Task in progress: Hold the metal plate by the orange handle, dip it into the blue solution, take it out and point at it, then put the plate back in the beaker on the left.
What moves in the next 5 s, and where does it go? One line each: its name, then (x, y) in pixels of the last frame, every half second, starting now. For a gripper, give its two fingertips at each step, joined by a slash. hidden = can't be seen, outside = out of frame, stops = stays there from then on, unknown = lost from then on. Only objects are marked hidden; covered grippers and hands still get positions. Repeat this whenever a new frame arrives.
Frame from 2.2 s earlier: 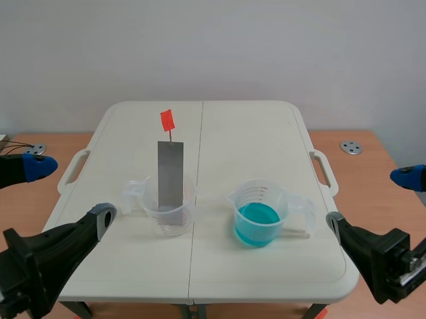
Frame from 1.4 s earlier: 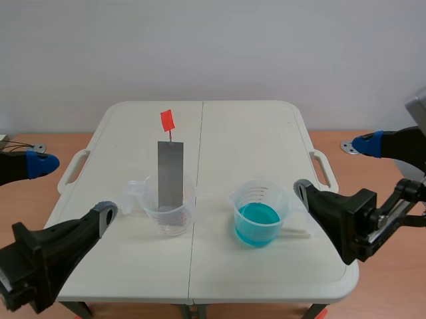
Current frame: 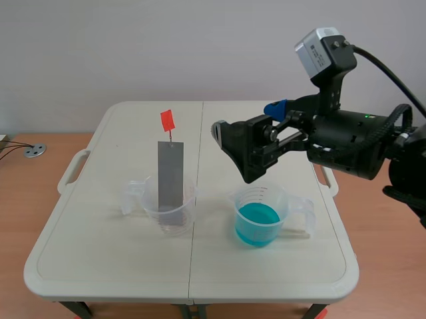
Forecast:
metal plate with orange handle: (170, 177) (170, 177) (170, 177) (170, 177) (170, 177) (170, 177) (169, 177) (168, 177) (166, 176) (164, 175) (157, 178)
robot's right gripper: (221, 127)/(268, 113) (197, 112)/(242, 107) (166, 109)/(210, 109) (147, 106)/(191, 110) (129, 124)/(172, 126) (127, 115)/(169, 118) (146, 109)/(164, 110) (155, 118)/(163, 119) (155, 118)/(156, 118) (153, 119)/(154, 119) (133, 122)/(134, 122)

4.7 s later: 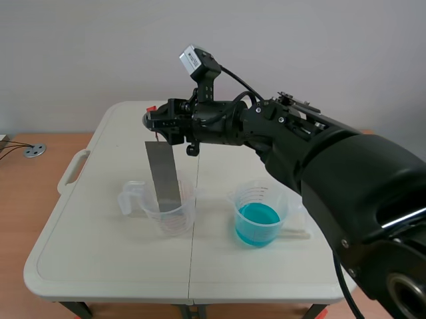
metal plate with orange handle: (164, 175) (152, 179) (160, 159) (172, 132) (202, 112) (242, 110) (256, 118) (271, 125) (277, 128) stops
robot's left gripper: outside outside outside outside outside (65, 186)/(65, 186) (143, 180)/(143, 180) (174, 175)/(174, 175) (204, 175)/(204, 175) (219, 160)/(219, 160) (234, 178)/(234, 178)
robot's right gripper: (150, 117)/(151, 117) (130, 127)/(131, 127) (141, 101)/(141, 100) (132, 72)/(132, 71) (177, 24)/(177, 23) (241, 17)/(242, 17) (261, 54)/(261, 54) (275, 55)/(276, 54) stops

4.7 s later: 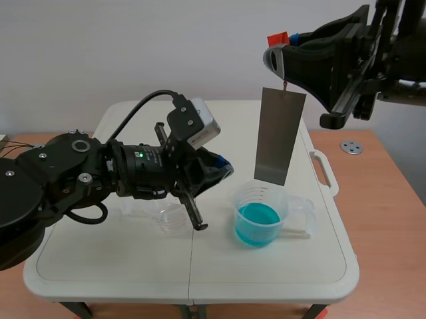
metal plate with orange handle: (278, 127) (277, 127) (277, 127) (275, 137) (273, 152) (271, 167) (267, 177) (262, 186) (260, 190) stops
robot's left gripper: (227, 169)/(227, 169) (232, 175)/(232, 175) (83, 132)/(83, 132) outside outside outside outside outside outside outside outside
robot's right gripper: (275, 55)/(276, 54) (275, 55)/(276, 54) (275, 55)/(276, 54) (275, 55)/(276, 54) (282, 69)/(282, 69) (272, 105)/(272, 105) (260, 137)/(261, 137) (256, 144)/(256, 144) stops

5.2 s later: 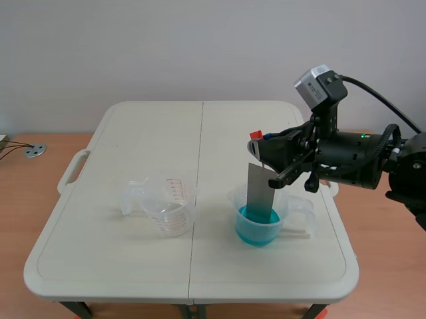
metal plate with orange handle: (260, 190) (268, 162) (277, 136) (284, 124) (280, 124) (277, 125) (274, 124) (274, 122) (274, 122) (274, 114) (274, 106)
robot's left gripper: outside outside outside outside (7, 198)/(7, 198) (104, 208)/(104, 208) (182, 204)/(182, 204) (210, 186)/(210, 186) (214, 180)/(214, 180) (169, 144)/(169, 144) (16, 157)/(16, 157)
robot's right gripper: (255, 145)/(256, 145) (251, 126)/(252, 126) (269, 83)/(270, 83) (279, 52)/(280, 51) (275, 46)/(275, 46) (274, 49)/(274, 48) (274, 48)/(274, 48) (273, 46)/(274, 46) (273, 46)/(274, 46) (273, 45)/(274, 45) (274, 33)/(274, 33)

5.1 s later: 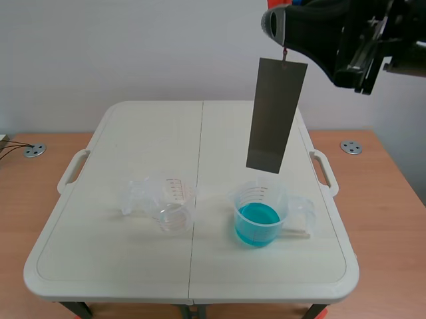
metal plate with orange handle: (274, 104) (225, 82) (179, 72) (152, 87) (149, 114) (151, 139) (159, 163) (162, 181) (166, 189) (165, 189) (157, 192)
robot's right gripper: (274, 19)/(274, 19) outside outside (111, 10)/(112, 9) (111, 48)/(111, 48) (124, 75)/(124, 75) (142, 103)/(142, 103) (139, 132)/(139, 131) (145, 141)/(146, 141) (146, 142)/(147, 142) (137, 145)/(156, 137)

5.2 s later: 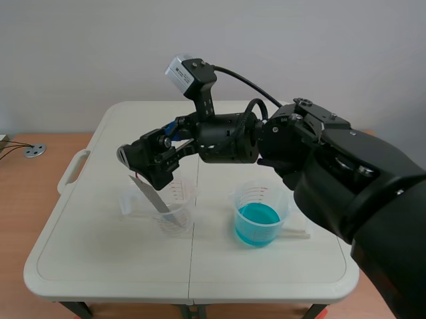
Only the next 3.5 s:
metal plate with orange handle: (152, 194) (160, 187) (174, 186) (185, 184) stops
robot's left gripper: outside outside outside outside outside/(43, 266) outside/(65, 203) (14, 132)/(93, 195) (33, 154)/(102, 216)
robot's right gripper: (126, 150)/(165, 133) (147, 141)/(190, 128) (166, 128)/(209, 118) (159, 85)/(207, 69) (205, 128)/(257, 91) (254, 195)/(311, 159) (274, 230)/(338, 193) (276, 232)/(340, 195)

